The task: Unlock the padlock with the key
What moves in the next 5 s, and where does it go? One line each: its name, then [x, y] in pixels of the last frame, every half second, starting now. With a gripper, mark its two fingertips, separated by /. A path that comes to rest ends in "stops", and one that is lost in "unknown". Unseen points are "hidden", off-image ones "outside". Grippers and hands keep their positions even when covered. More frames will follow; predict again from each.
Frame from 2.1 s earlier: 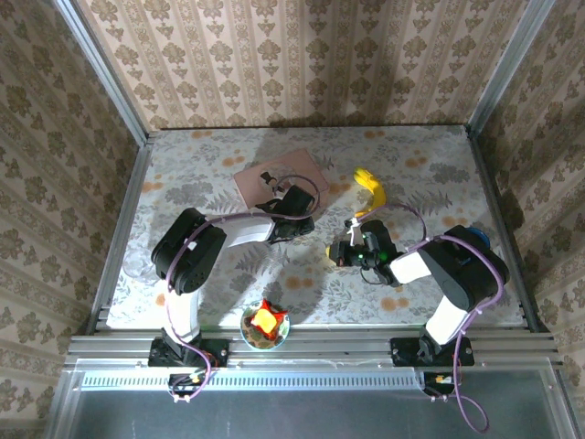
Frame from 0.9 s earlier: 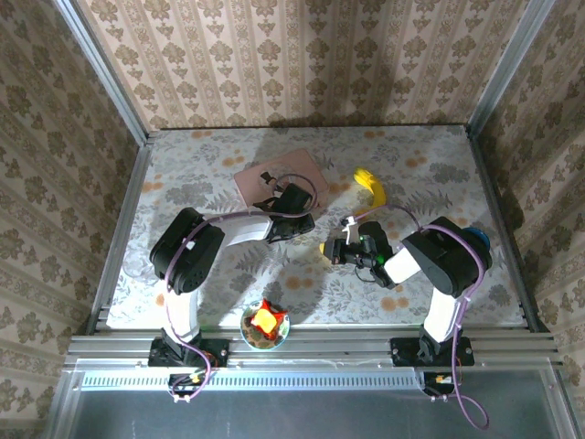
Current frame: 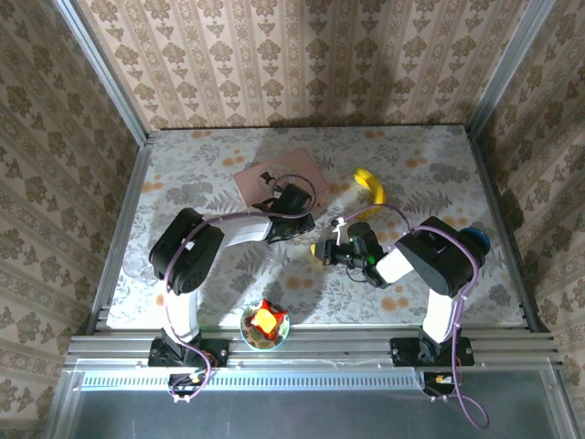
small metal key: [308, 249] [307, 248] [306, 247] [306, 245] [305, 242] [305, 241] [305, 239] [305, 238] [304, 235] stops
robot's right gripper: [313, 248]/[313, 248] [312, 247]/[312, 247] [311, 247]/[312, 247] [311, 245]/[312, 245] [310, 243]/[311, 243] [311, 241]/[311, 241] [311, 239]/[311, 240] [311, 238]/[311, 238] [309, 236]/[310, 236] [309, 233]/[309, 233] [310, 230]/[310, 230]

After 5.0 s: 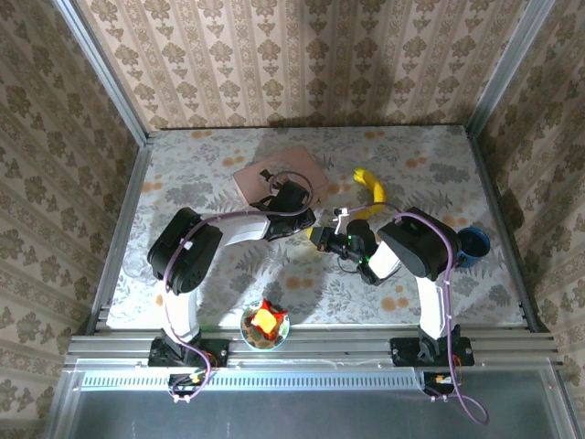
robot's right gripper: [310, 230]/[310, 230] [310, 230]/[311, 230] [310, 228]/[310, 228] [309, 226]/[315, 227] [321, 225]/[328, 226] [320, 236]/[326, 237] [315, 231]/[320, 232] [313, 229]/[316, 230] [313, 231]/[318, 232] [314, 232]/[315, 232] [312, 231]/[312, 231]

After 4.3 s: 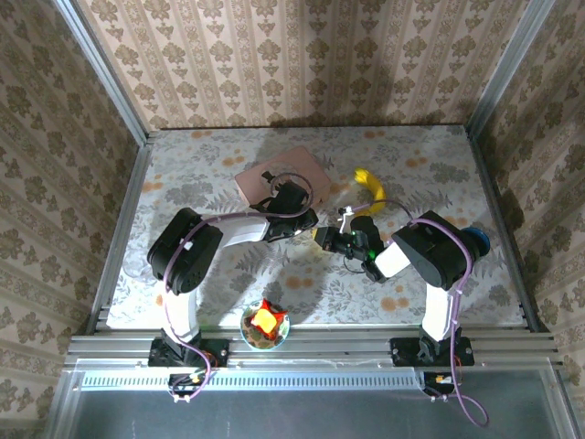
small metal key: [310, 233] [311, 233] [312, 233] [311, 231] [306, 224] [305, 224] [305, 223] [305, 222] [306, 228] stops
robot's left gripper: [307, 224]/[314, 220] [306, 223]/[313, 220] [306, 224]/[315, 219] [299, 226]/[316, 217] [295, 217]/[307, 210] [298, 216]/[307, 210] [302, 213]/[307, 210] [300, 215]/[305, 212] [297, 221]/[302, 217] [298, 226]/[303, 221] [301, 226]/[301, 225]
robot's right gripper: [314, 232]/[315, 232] [312, 231]/[312, 231] [312, 231]/[313, 231] [311, 227]/[311, 227] [309, 224]/[310, 224] [309, 223]/[309, 223] [309, 223]/[309, 223] [308, 221]/[311, 222] [312, 222]/[317, 221] [310, 235]/[315, 235] [306, 232]/[312, 233]

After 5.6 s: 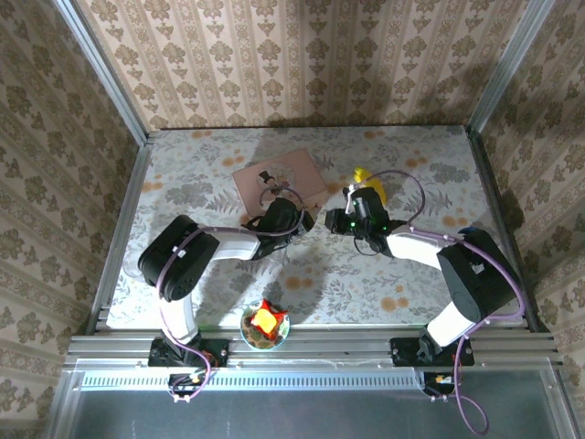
robot's right gripper: [326, 218]/[330, 219] [325, 218]/[328, 219] [324, 219]/[327, 219] [323, 221]/[325, 221] [321, 227]/[325, 228] [316, 240]/[321, 237] [310, 244]/[318, 236] [304, 239]/[312, 230] [299, 234]/[306, 226] [300, 232]/[302, 230] [301, 232]/[302, 231]

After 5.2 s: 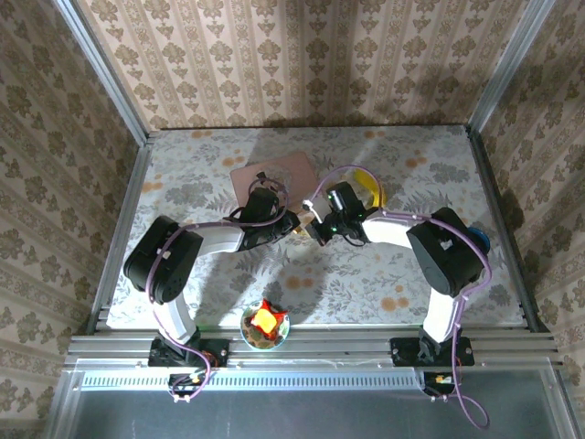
robot's right gripper: [306, 229]/[307, 229] [314, 240]/[320, 234] [303, 247]/[311, 237] [301, 241]/[308, 231] [303, 249]/[315, 233] [297, 241]/[308, 226] [294, 236]/[304, 223] [294, 235]/[304, 221] [297, 233]/[300, 229] [299, 233]/[299, 232] [301, 231]/[302, 231]

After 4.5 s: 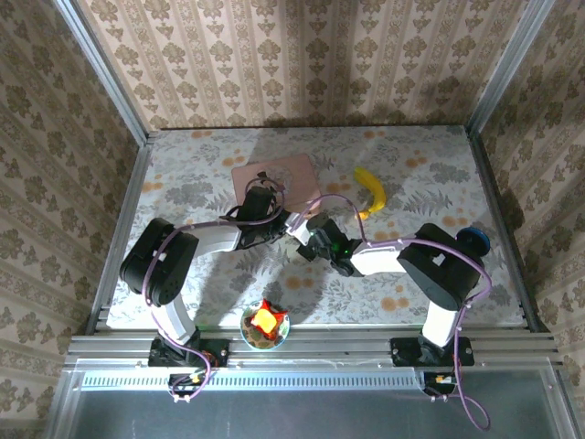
robot's left gripper: [294, 226]/[296, 224] [294, 225]/[296, 223] [295, 225]/[297, 224] [294, 227]/[299, 223] [291, 237]/[311, 220] [276, 222]/[298, 207] [217, 208]/[245, 194] [217, 214]/[243, 203] [239, 212]/[262, 204] [246, 212]/[267, 203] [246, 213]/[268, 204]
robot's right gripper: [299, 233]/[299, 232] [301, 231]/[302, 231] [302, 232]/[302, 232] [304, 231]/[304, 231] [310, 225]/[312, 227] [306, 227]/[316, 228] [303, 227]/[314, 225] [299, 220]/[311, 217] [300, 211]/[314, 209] [297, 220]/[309, 217] [294, 218]/[305, 216]

